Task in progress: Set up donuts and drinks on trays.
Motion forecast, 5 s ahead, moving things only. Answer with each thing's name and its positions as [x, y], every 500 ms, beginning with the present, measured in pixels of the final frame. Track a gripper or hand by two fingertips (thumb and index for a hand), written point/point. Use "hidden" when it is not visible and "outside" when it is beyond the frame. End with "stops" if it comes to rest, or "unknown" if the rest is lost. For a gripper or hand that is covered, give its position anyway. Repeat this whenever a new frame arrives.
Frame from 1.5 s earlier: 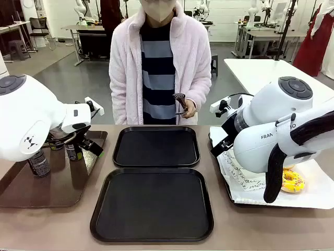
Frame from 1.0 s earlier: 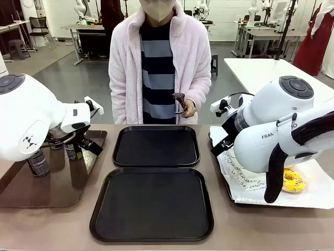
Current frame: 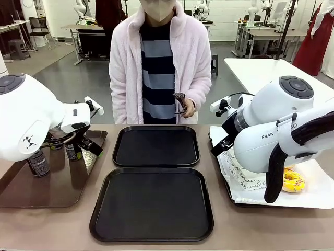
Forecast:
metal tongs: [182, 104] [181, 104] [181, 104] [181, 104] [181, 104] [181, 104] [196, 105] [234, 108] [259, 113] [275, 121] [277, 121]
red glazed donut: hidden hidden hidden [268, 142] [268, 142] [268, 142] [268, 142] [268, 142] [266, 142] [264, 142] [263, 137]
hand on the right: [186, 106]/[183, 116] [186, 106]/[182, 116] [185, 106]/[182, 116] [185, 106]/[182, 116] [185, 106]/[182, 117] [185, 107]/[182, 117] [199, 106]/[199, 116] [232, 105]/[240, 112] [257, 108]/[268, 114] [275, 113]/[286, 118] [275, 114]/[286, 118]
robot's left gripper: [100, 154]/[83, 143] [78, 157]/[64, 140] [69, 157]/[56, 140] [52, 137]/[44, 137] [3, 99]/[15, 120] outside outside outside outside outside [9, 127]/outside
robot's right gripper: [231, 142]/[213, 153] [245, 142]/[228, 158] [252, 140]/[237, 158] [278, 146]/[264, 145] [316, 134]/[323, 113] outside outside outside stops

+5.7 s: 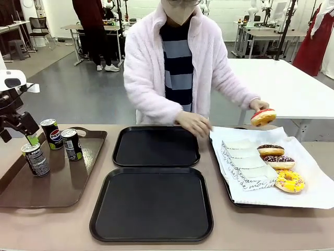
metal tongs: [260, 112] [241, 107] [206, 107] [187, 108] [192, 108] [205, 108] [208, 106] [194, 108] [181, 110] [181, 108] [194, 110]
red glazed donut: [264, 117] [245, 109] [193, 109] [161, 113] [164, 129] [174, 151] [184, 207] stops
white paper holder with script: [239, 150] [227, 138] [176, 126] [158, 124] [163, 138] [173, 162] [183, 213] stops
black Pepsi can: [35, 159] [35, 159] [35, 159] [35, 159] [35, 159] [35, 159] [35, 159] [31, 153] [27, 147] [14, 138] [15, 139]
hand on the left: [211, 127]/[210, 134] [214, 128]/[215, 136] [164, 116]/[166, 127] [146, 113]/[148, 123] [151, 126]/[152, 136] [159, 150]/[160, 160] [169, 198]/[166, 214] [149, 158]/[148, 169] [130, 118]/[130, 123] [131, 116]/[131, 120] [133, 115]/[132, 119]
hand on the right: [256, 110]/[264, 111] [234, 107]/[242, 109] [210, 105]/[212, 110] [195, 104]/[194, 110] [196, 105]/[196, 113] [202, 107]/[203, 117] [204, 107]/[205, 115] [193, 109]/[192, 117] [182, 111]/[180, 120] [182, 110]/[179, 119] [194, 111]/[194, 120]
robot's left gripper: [34, 143]/[9, 141] [34, 143]/[10, 141] [35, 145]/[10, 142] [40, 148]/[15, 146] [47, 154]/[20, 153] [47, 155]/[20, 156] [39, 157]/[32, 157] [39, 158]/[32, 158] [34, 142]/[16, 142] [22, 133]/[3, 132] [23, 134]/[4, 133]

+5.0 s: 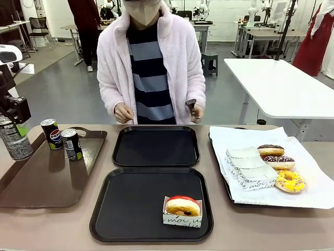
metal tongs: [194, 110] [254, 114] [287, 122] [283, 115] [266, 107] [244, 108] [234, 107] [216, 105] [198, 103] [183, 106] [193, 105]
chocolate glazed donut: [271, 152] [271, 152] [271, 152] [270, 135] [264, 116] [248, 111] [238, 107] [211, 102] [184, 98] [159, 108] [157, 116]
white paper holder with script: [243, 158] [243, 158] [243, 158] [243, 158] [243, 158] [243, 158] [235, 154] [197, 139] [158, 124] [152, 121] [157, 125]
black Pepsi can: [15, 139] [58, 156] [94, 168] [112, 180] [123, 191] stops
hand on the left: [133, 115]/[132, 119] [144, 113]/[144, 117] [145, 111]/[144, 115] [152, 113]/[151, 117] [167, 120]/[166, 124] [207, 136]/[205, 144] [225, 143]/[226, 155] [187, 129]/[188, 139] [149, 115]/[150, 123] [142, 112]/[143, 120] [145, 114]/[146, 123]
hand on the right: [194, 111]/[194, 120] [254, 108]/[267, 114] [286, 115]/[295, 123] [281, 110]/[291, 117] [262, 105]/[273, 110] [237, 108]/[244, 111] [228, 107]/[233, 113] [215, 105]/[218, 112] [201, 102]/[203, 111] [189, 102]/[188, 108] [193, 103]/[192, 112]
robot's left gripper: [23, 134]/[4, 133] [63, 151]/[46, 148] [104, 167]/[88, 161] [128, 181]/[113, 173] [131, 191]/[117, 183] [132, 194]/[115, 184] [134, 193]/[112, 180] [135, 182]/[111, 169] [132, 170]/[107, 157] [132, 172]/[107, 159] [90, 141]/[63, 138]

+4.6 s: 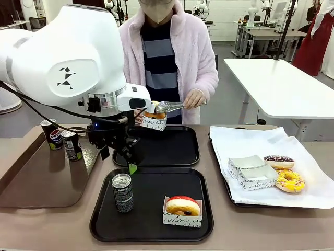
metal tongs: [180, 106] [196, 105] [207, 103] [208, 102] [196, 103] [187, 102] [188, 102] [203, 104] [243, 110] [267, 126] [287, 143]
chocolate glazed donut: [154, 111] [157, 117] [166, 130] [181, 148] stops
white paper holder with script: [153, 121] [158, 126] [167, 136] [180, 153] stops
hand on the left: [142, 111]/[143, 120] [146, 114]/[147, 124] [155, 125]/[156, 135] [164, 138]/[165, 147] [143, 119]/[143, 124] [132, 112]/[132, 116] [131, 111]/[131, 115] [141, 111]/[141, 115] [155, 109]/[154, 114] [162, 108]/[162, 113] [169, 108]/[168, 112]
hand on the right: [186, 101]/[185, 108] [195, 104]/[193, 113] [201, 105]/[199, 116] [202, 105]/[200, 115] [192, 106]/[190, 115] [184, 106]/[182, 115] [185, 106]/[183, 115] [200, 106]/[199, 115] [236, 106]/[244, 111] [261, 118]/[272, 123] [283, 134]/[295, 140]
robot's left gripper: [131, 171]/[106, 158] [79, 137]/[52, 135] [64, 130]/[34, 131] [65, 131]/[35, 131] [76, 131]/[49, 135] [83, 130]/[57, 134] [84, 136]/[59, 140] [84, 140]/[59, 143] [84, 143]/[60, 145] [76, 146]/[70, 147] [80, 144]/[66, 145]

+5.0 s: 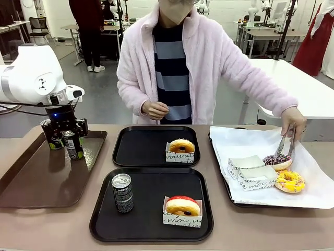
metal tongs: [287, 143] [266, 126] [246, 109] [224, 103] [202, 101] [181, 98] [185, 90] [200, 88] [202, 89] [191, 90] [189, 90]
chocolate donut with white sprinkles: [277, 163] [264, 137] [251, 111] [224, 105] [193, 104] [162, 103] [160, 110] [172, 124] [178, 130] stops
white paper holder with script: [247, 167] [247, 167] [246, 167] [223, 153] [193, 135] [163, 117] [162, 120] [174, 132] [180, 137] stops
black Pepsi can: [73, 144] [61, 136] [49, 128] [67, 130] [92, 133] [118, 137] [126, 141] [107, 136] [72, 136] [55, 138] [54, 138]
hand on the left: [169, 108]/[168, 112] [200, 130]/[197, 135] [232, 153]/[226, 158] [213, 144]/[209, 149] [183, 126]/[182, 132] [152, 109]/[154, 115] [150, 112]/[153, 120] [162, 124]/[166, 133] [149, 117]/[150, 124] [130, 107]/[131, 112] [127, 105]/[128, 110]
hand on the right: [283, 134]/[295, 140] [261, 122]/[270, 128] [238, 110]/[244, 117] [221, 104]/[225, 111] [206, 100]/[207, 107] [190, 96]/[189, 103] [194, 94]/[192, 101] [203, 94]/[201, 101] [201, 95]/[199, 103] [190, 97]/[188, 105] [188, 98]/[185, 106]
robot's left gripper: [80, 144]/[66, 145] [65, 134]/[47, 134] [56, 126]/[37, 126] [61, 129]/[42, 129] [104, 132]/[87, 132] [127, 139]/[113, 138] [133, 142]/[119, 141] [127, 143]/[113, 141] [69, 137]/[53, 134] [60, 140]/[44, 136] [62, 141]/[45, 137]

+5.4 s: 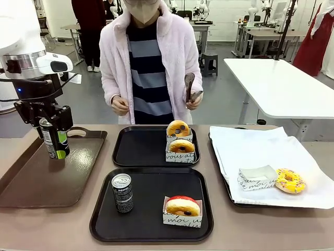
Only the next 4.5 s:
metal tongs: [192, 90] [208, 93] [218, 93] [226, 97] [231, 106] [257, 134] [274, 152] [248, 134] [201, 98] [181, 86]
yellow sprinkled donut: [289, 180] [289, 180] [289, 180] [289, 180] [289, 180] [289, 180] [291, 183] [251, 154] [182, 102] [153, 90]
white paper holder with script: [258, 178] [258, 178] [258, 178] [239, 163] [191, 125] [154, 104] [148, 98] [149, 98] [153, 100] [154, 102]
black Pepsi can: [54, 138] [54, 138] [77, 134] [85, 133] [72, 138] [51, 144] [49, 145] [53, 142] [59, 138] [74, 132]
hand on the left: [128, 104]/[129, 109] [154, 104]/[153, 109] [217, 150]/[213, 157] [232, 161]/[229, 169] [178, 119]/[181, 128] [141, 98]/[145, 107] [136, 93]/[140, 100] [138, 93]/[141, 100] [141, 94]/[145, 101] [142, 95]/[145, 103]
hand on the right: [190, 98]/[188, 106] [204, 98]/[202, 107] [211, 96]/[210, 105] [217, 97]/[219, 106] [220, 105]/[228, 111] [243, 125]/[253, 130] [258, 139]/[269, 145] [240, 124]/[248, 131] [208, 95]/[208, 102] [193, 87]/[190, 94]
robot's left gripper: [62, 141]/[45, 137] [62, 141]/[46, 137] [84, 135]/[71, 130] [100, 134]/[88, 129] [86, 140]/[75, 134] [48, 147]/[38, 139] [49, 148]/[39, 140] [51, 149]/[40, 142] [58, 144]/[47, 137] [78, 135]/[66, 129]

